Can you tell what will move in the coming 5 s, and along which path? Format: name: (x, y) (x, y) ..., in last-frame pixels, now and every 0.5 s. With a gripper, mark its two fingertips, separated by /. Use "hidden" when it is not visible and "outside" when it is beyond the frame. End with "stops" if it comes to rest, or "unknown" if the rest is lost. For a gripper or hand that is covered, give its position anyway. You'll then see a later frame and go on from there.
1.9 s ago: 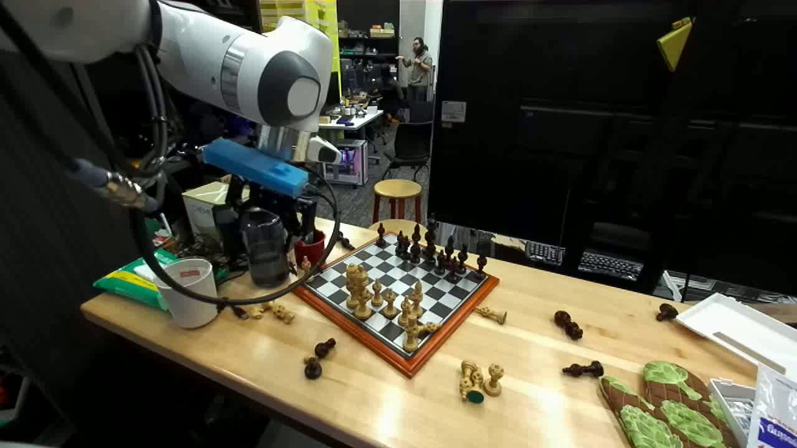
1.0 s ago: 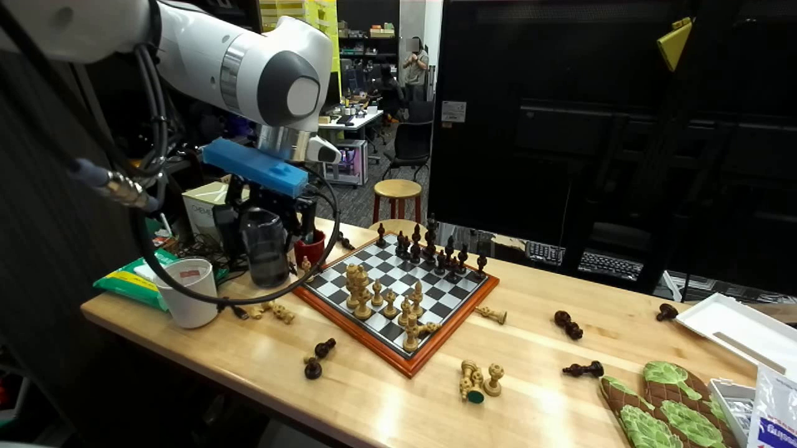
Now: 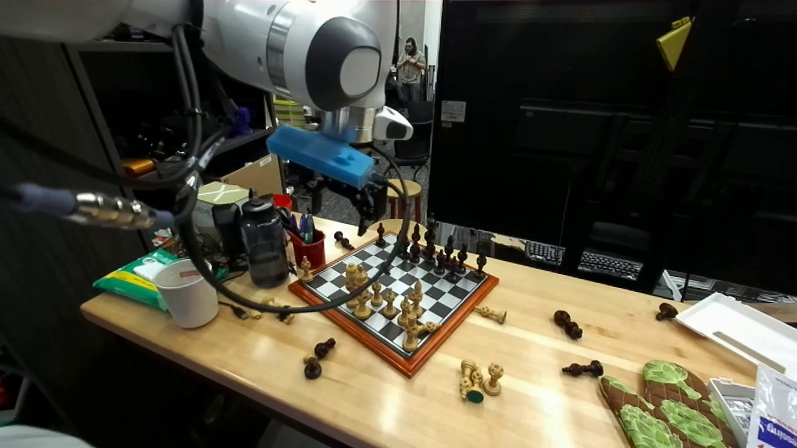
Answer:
light wooden chess piece: (426, 329) (426, 329) (426, 329) (426, 329) (426, 329) (426, 329) (426, 329) (426, 329) (426, 329) (427, 326) (434, 314)
gripper: (361, 235)/(319, 216) (448, 243)/(407, 224) (474, 272)/(438, 249) (469, 278)/(435, 252) (458, 295)/(434, 264) (455, 308)/(439, 274) (453, 324)/(443, 289) (452, 338)/(445, 302) (447, 335)/(444, 314) (446, 330)/(445, 327) (452, 315)/(452, 312)

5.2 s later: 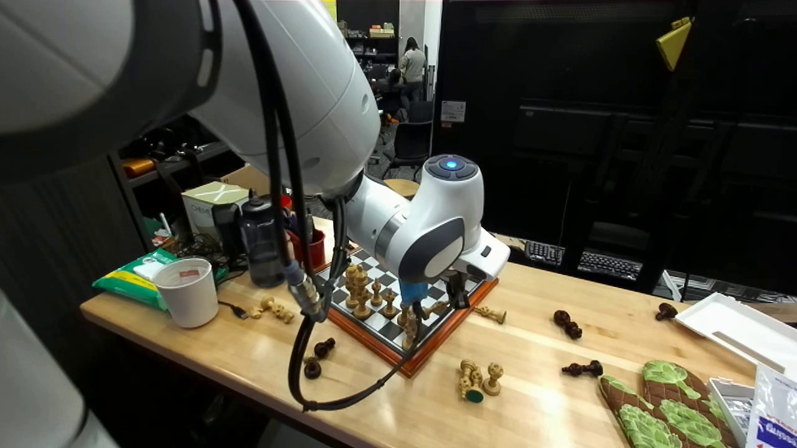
light wooden chess piece: (437, 309) (440, 298) (442, 300) (436, 294) (435, 295) (436, 299) (437, 299) (429, 268) (412, 240) (403, 243) (402, 248)
gripper: (455, 305)/(454, 302) (460, 288)/(459, 285) (463, 286)/(461, 283) (455, 281)/(453, 278) (449, 281)/(447, 278) (445, 293)/(443, 290) (451, 293)/(449, 290) (445, 266)/(443, 264) (427, 240)/(425, 238) (420, 242)/(419, 239) (425, 255)/(425, 253)

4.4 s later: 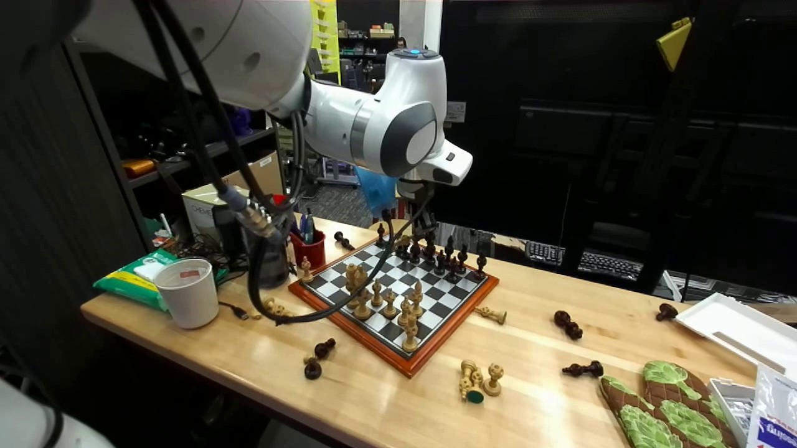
light wooden chess piece: (403, 241) (402, 247) (401, 253) (401, 255) (403, 257) (411, 259) (423, 263) (427, 270) (427, 281) (429, 288) (433, 284)
gripper: (419, 239)/(418, 237) (426, 255)/(426, 252) (421, 255)/(421, 252) (420, 255)/(420, 253) (421, 257)/(421, 255) (431, 258)/(431, 255) (445, 268)/(447, 265) (447, 280)/(449, 277) (443, 290)/(445, 287) (442, 295)/(448, 289) (437, 294)/(452, 275)

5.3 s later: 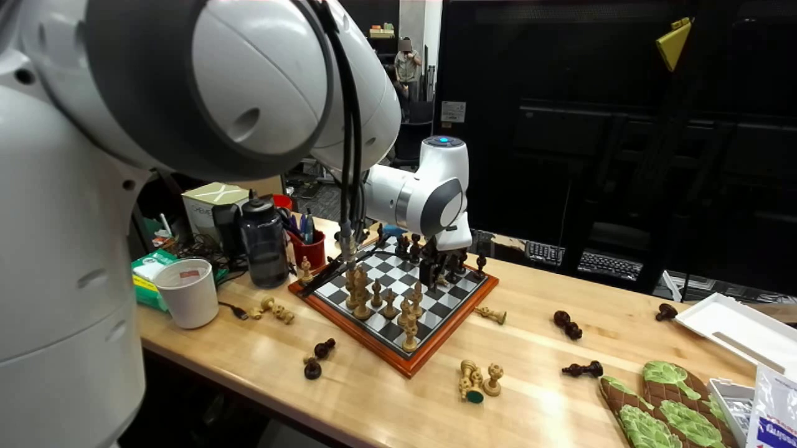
gripper: (434, 291)/(453, 268) (430, 286)/(448, 263) (421, 279)/(438, 255) (422, 281)/(439, 258) (423, 285)/(440, 262) (426, 290)/(442, 266) (427, 293)/(443, 270) (427, 294)/(443, 271) (430, 288)/(437, 278) (431, 286)/(436, 280) (436, 284)/(439, 277)

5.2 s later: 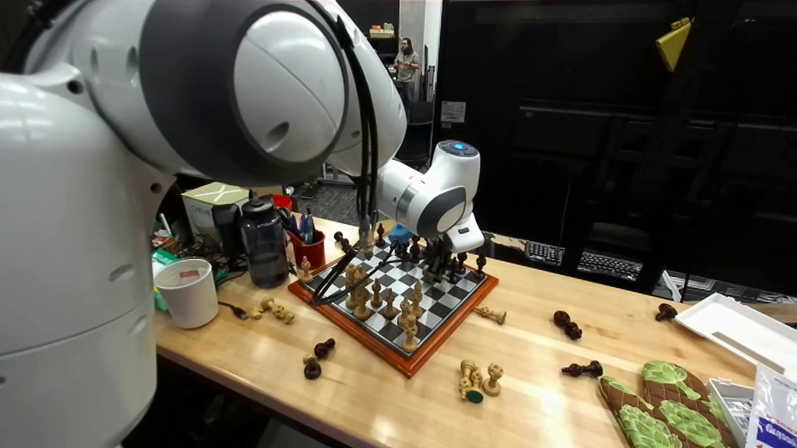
light wooden chess piece: (441, 273) (439, 270) (436, 270) (427, 273) (419, 274) (417, 274) (415, 274) (414, 273) (416, 274) stops
gripper: (438, 281)/(440, 275) (440, 275)/(442, 268) (444, 275)/(445, 268) (437, 276)/(438, 269) (428, 275)/(429, 269) (425, 268)/(426, 263) (427, 271)/(427, 266) (426, 265)/(425, 261) (429, 267)/(428, 263) stops

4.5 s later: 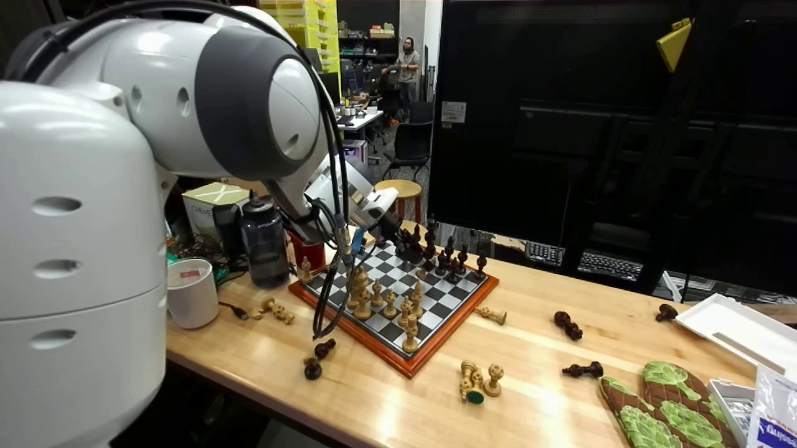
gripper: (432, 267)/(431, 263) (434, 267)/(432, 264) (433, 270)/(432, 266) (431, 273)/(428, 264) (429, 273)/(425, 259) (431, 273)/(427, 258) (434, 272)/(431, 256) (436, 270)/(433, 254) (437, 265)/(435, 249) (437, 258)/(436, 241) (428, 246)/(430, 226)

